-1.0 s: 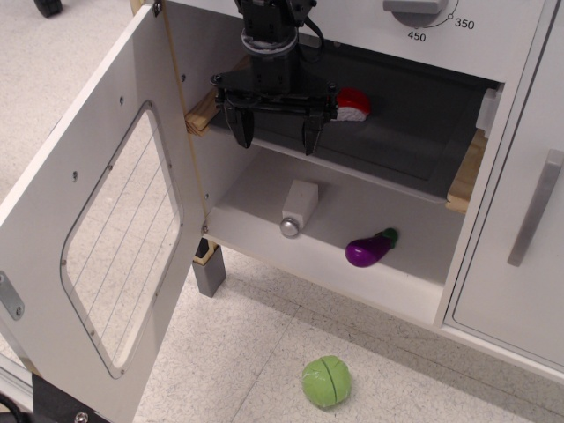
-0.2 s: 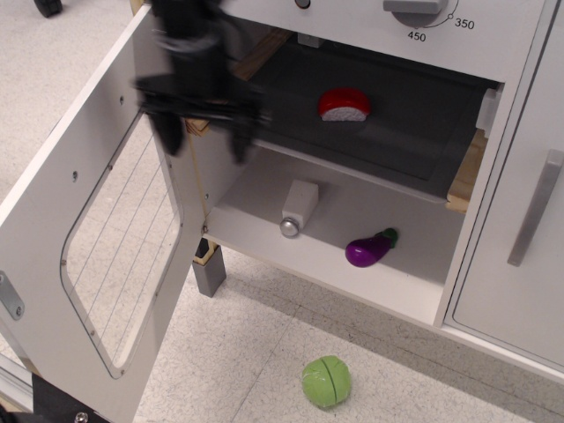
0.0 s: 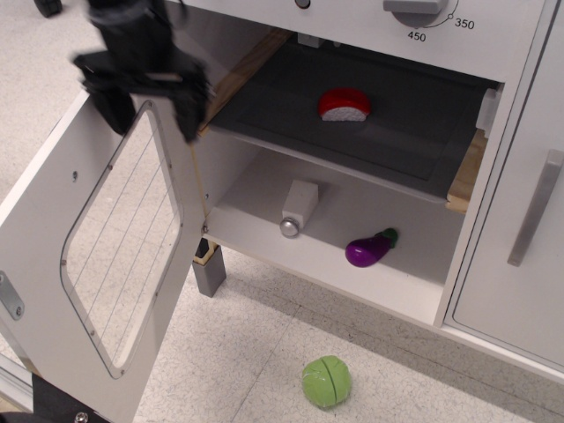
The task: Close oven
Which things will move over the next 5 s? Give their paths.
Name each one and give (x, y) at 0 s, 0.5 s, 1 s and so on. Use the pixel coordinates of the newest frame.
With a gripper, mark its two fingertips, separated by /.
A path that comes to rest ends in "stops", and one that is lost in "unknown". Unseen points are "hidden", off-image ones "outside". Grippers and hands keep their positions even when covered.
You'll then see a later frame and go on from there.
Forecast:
white oven door with window: (106, 231) (106, 231) (106, 231) (131, 238) (216, 231) (275, 210) (289, 201) (289, 201) (289, 201) (300, 190) (317, 169)
black robot gripper: (122, 134)/(189, 142) (78, 131)/(148, 137) (34, 128)/(107, 132) (87, 143)/(167, 141) (182, 143)/(254, 121) (243, 125)/(307, 99) (244, 127)/(319, 102) (216, 169)/(294, 160) (254, 233)/(326, 245) (290, 224)/(357, 233) (337, 196)/(402, 200)

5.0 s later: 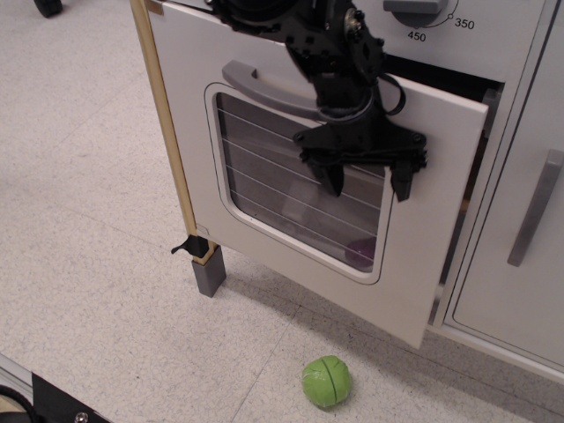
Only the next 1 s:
black robot gripper: (337, 196)/(402, 200) (355, 194)/(420, 197) (360, 200)/(425, 204)

